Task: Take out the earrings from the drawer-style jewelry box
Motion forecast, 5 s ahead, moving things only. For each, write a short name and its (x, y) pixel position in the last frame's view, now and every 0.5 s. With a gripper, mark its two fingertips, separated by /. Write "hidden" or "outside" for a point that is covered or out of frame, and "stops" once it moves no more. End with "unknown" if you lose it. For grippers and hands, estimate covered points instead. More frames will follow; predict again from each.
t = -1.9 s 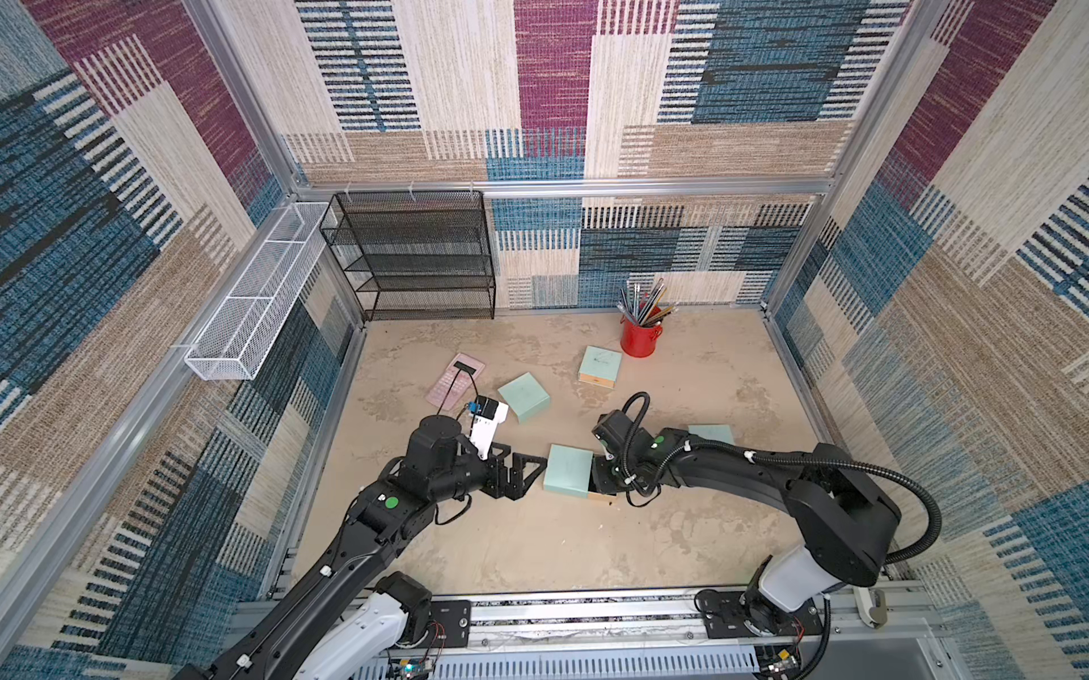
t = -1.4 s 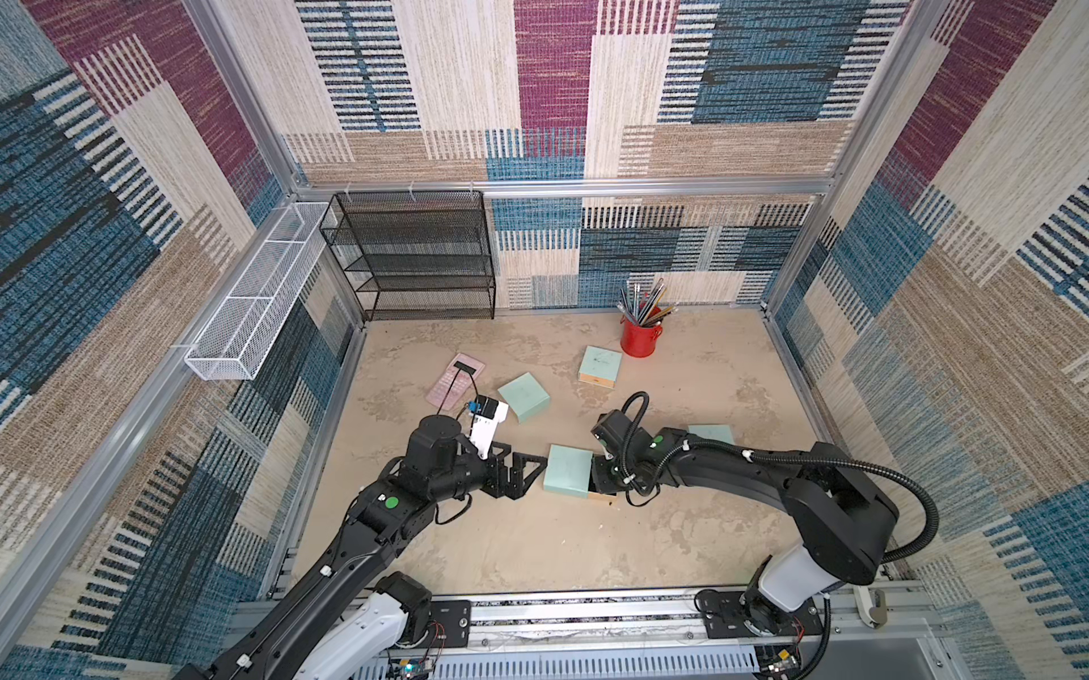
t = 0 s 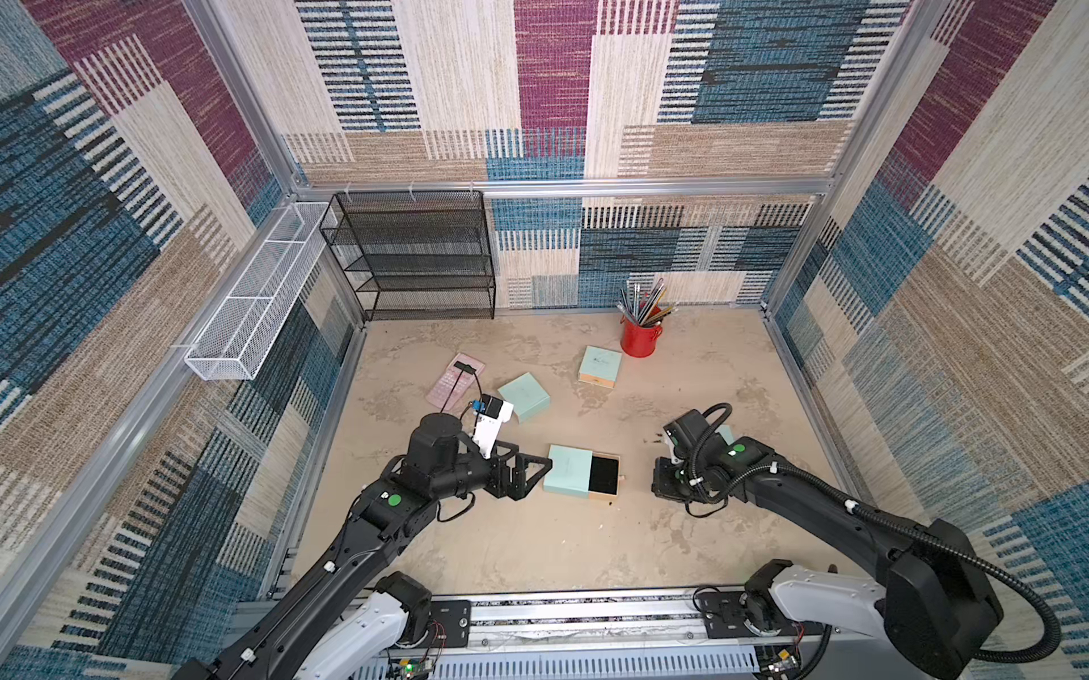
robot's left gripper: (519, 449)/(551, 463) (538, 462)/(564, 474) (539, 462)/(564, 475) (540, 463)/(565, 475) (540, 463)/(565, 475) (540, 463)/(565, 475) (539, 462)/(565, 473) (529, 459)/(561, 463) (532, 467)/(564, 456) (547, 462)/(575, 447) (558, 462)/(583, 447)
robot's right gripper: (653, 489)/(658, 490) (663, 494)/(668, 495) (660, 489)/(667, 491) (658, 488)/(667, 490) (657, 486)/(666, 488) (654, 484)/(664, 485) (646, 474)/(658, 476) (620, 462)/(643, 469) (606, 475)/(631, 486) (597, 471)/(622, 481) (589, 466)/(613, 476)

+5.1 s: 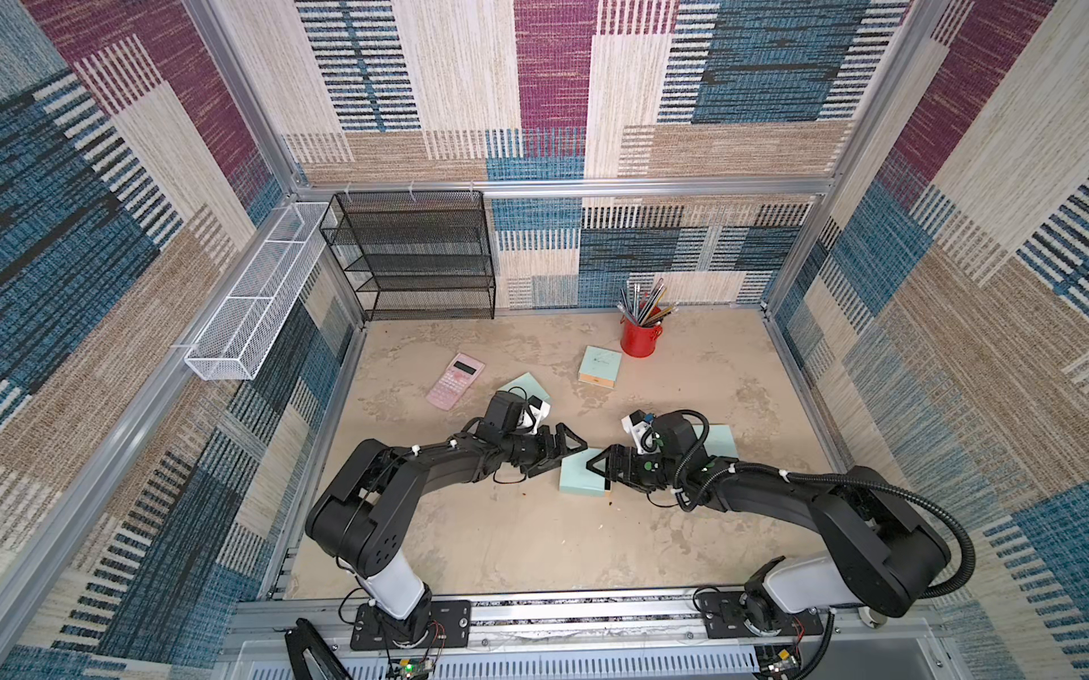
mint drawer-style jewelry box: (584, 473) (584, 467) (584, 462) (584, 462) (585, 471) (580, 474) (581, 473) (585, 471) (604, 460) (634, 452) (647, 451)
robot's left gripper: (562, 462)/(587, 447) (566, 456)/(590, 441) (538, 448)/(564, 433) (556, 501)/(575, 493) (564, 485)/(579, 475) (555, 471)/(570, 460) (557, 479)/(572, 470) (562, 481)/(577, 472) (581, 469)/(596, 461) (613, 456)/(628, 449) (632, 459)/(647, 453)
robot's right gripper: (587, 466)/(611, 475) (580, 461)/(603, 470) (591, 443)/(618, 451) (567, 421)/(594, 426) (575, 446)/(599, 452) (577, 450)/(603, 459) (591, 463)/(610, 471) (593, 465)/(604, 470) (610, 456)/(622, 461) (640, 450)/(654, 457) (659, 447)/(674, 454)

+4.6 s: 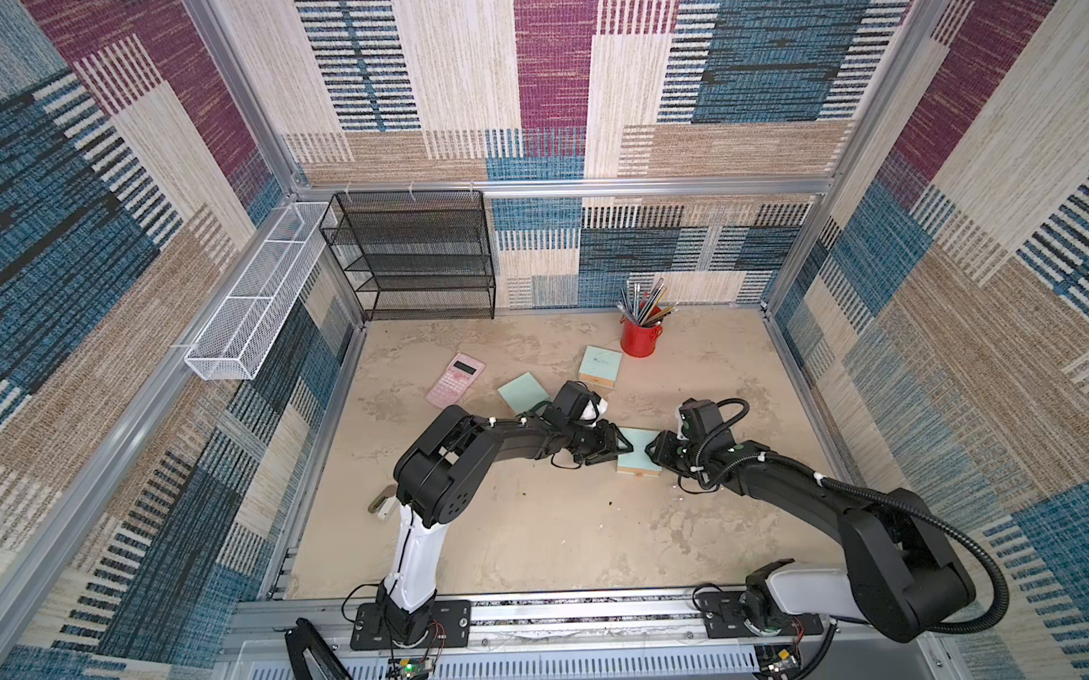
mint drawer-style jewelry box: (599, 367) (599, 367) (599, 367) (599, 367) (599, 367) (599, 367) (599, 368) (597, 369) (595, 371) (593, 374) (585, 385)
robot's left gripper: (619, 456)/(634, 449) (634, 460)/(649, 453) (638, 462)/(653, 455) (638, 462)/(653, 455) (636, 461)/(651, 455) (614, 428)/(632, 423) (568, 372)/(591, 363) (575, 354)/(597, 345) (582, 363)/(600, 354) (578, 369)/(597, 359) (570, 383)/(589, 372)
robot's right gripper: (645, 449)/(660, 456) (660, 446)/(675, 453) (663, 447)/(680, 455) (663, 444)/(681, 453) (664, 440)/(682, 449) (661, 403)/(684, 414) (622, 374)/(649, 386) (601, 360)/(626, 373) (594, 359)/(615, 374) (590, 359)/(611, 373) (578, 376)/(601, 389)

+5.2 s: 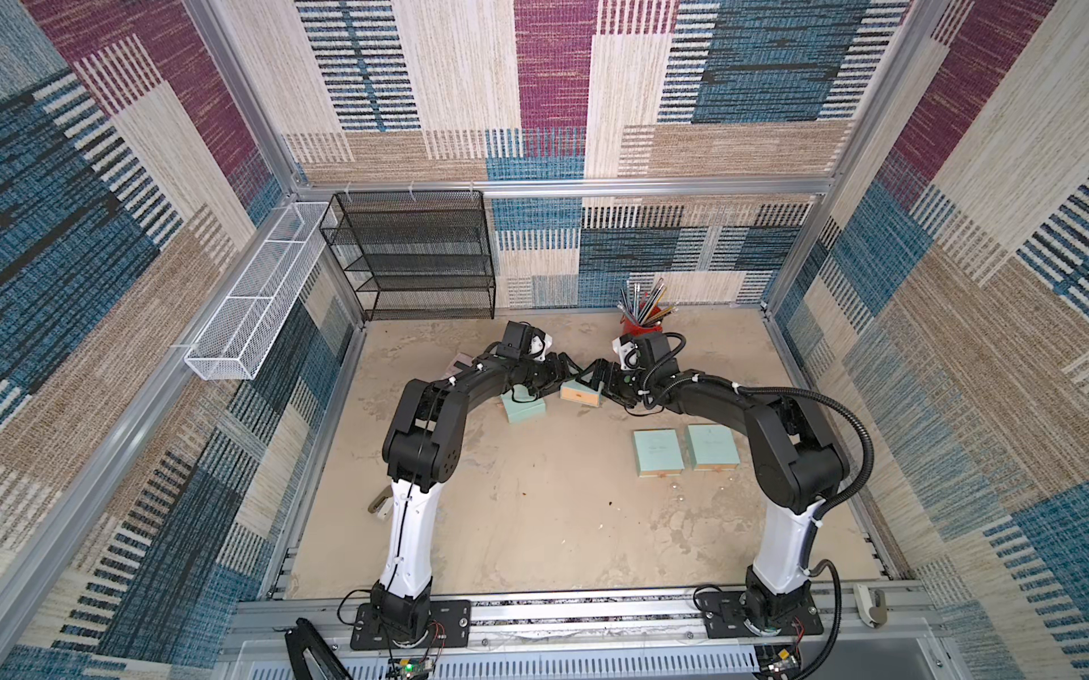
mint drawer-style jewelry box: (582, 389) (578, 405) (580, 405) (581, 404) (581, 404) (582, 403) (580, 411) (575, 433) (579, 442) stops
robot's left gripper: (567, 386)/(586, 374) (561, 406)/(581, 394) (566, 406)/(585, 395) (567, 397)/(585, 389) (557, 396)/(579, 388) (564, 399)/(583, 392) (562, 409)/(580, 403) (558, 429)/(576, 422) (561, 431)/(580, 423) (546, 465)/(557, 457) (570, 481)/(577, 473)
robot's right gripper: (575, 378)/(600, 392) (570, 398)/(596, 411) (580, 404)/(604, 416) (584, 385)/(602, 394) (585, 389)/(604, 398) (586, 392)/(601, 400) (585, 405)/(598, 412) (582, 429)/(596, 437) (591, 437)/(608, 446) (584, 427)/(602, 431) (574, 440)/(592, 442)

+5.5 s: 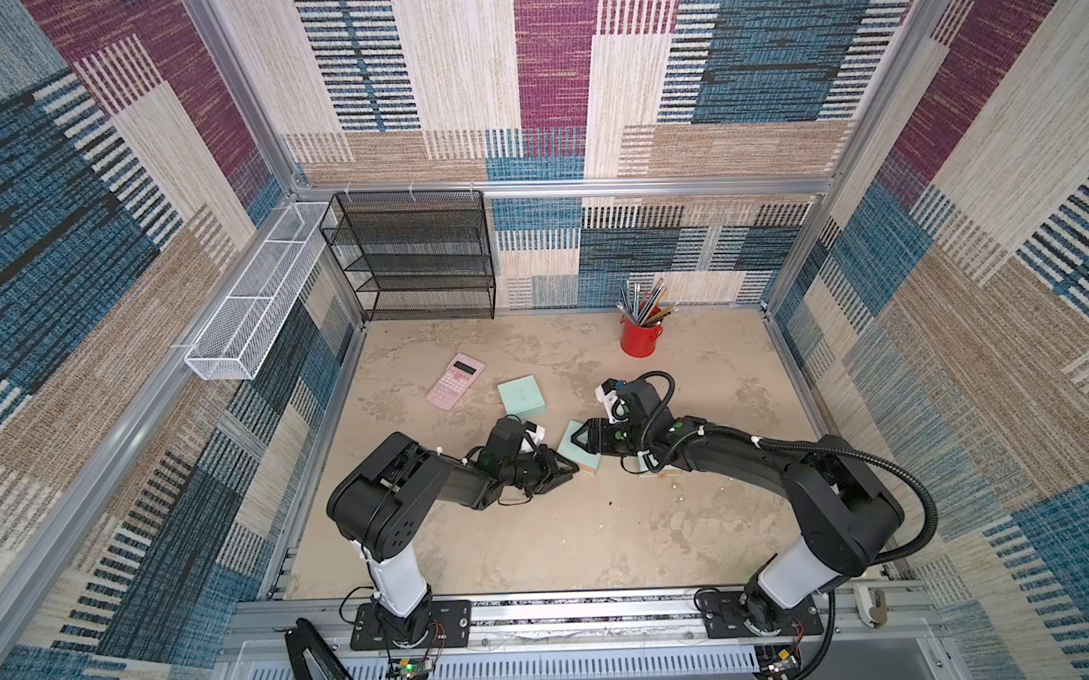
robot's right gripper: (572, 439)/(590, 441) (571, 440)/(589, 442) (571, 443)/(589, 445) (572, 441)/(590, 444) (572, 435)/(589, 440) (571, 430)/(588, 435) (569, 417)/(586, 422) (588, 424)/(607, 428) (592, 453)/(609, 459) (584, 440)/(597, 445) (575, 429)/(587, 434)

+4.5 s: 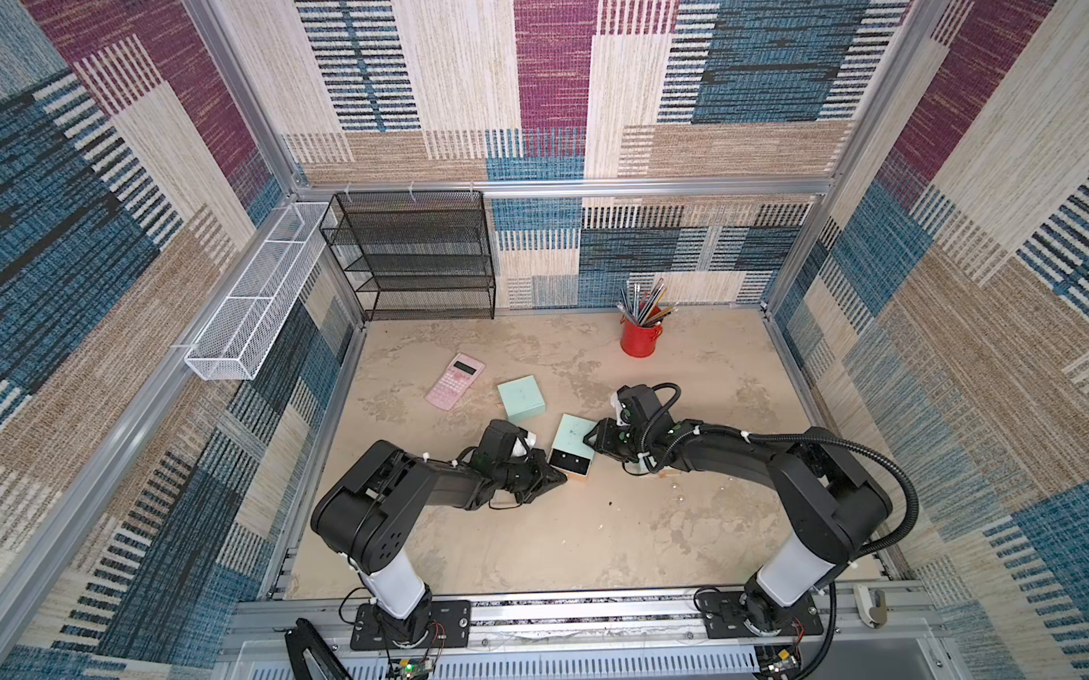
robot's left gripper: (565, 479)/(566, 478) (560, 477)/(560, 477) (558, 477)/(558, 476) (558, 476)/(558, 476) (558, 477)/(558, 476) (557, 479)/(557, 478) (556, 481)/(556, 481) (554, 480)/(558, 475) (532, 482)/(549, 471) (492, 456)/(528, 457) (487, 467)/(524, 476)
robot's right gripper: (584, 440)/(597, 445) (575, 429)/(587, 434) (571, 423)/(582, 425) (558, 450)/(559, 450) (558, 455)/(559, 455) (561, 455)/(562, 455) (559, 452)/(560, 452) (555, 447)/(558, 447) (555, 443)/(564, 442) (548, 455)/(558, 453) (547, 455)/(556, 453)

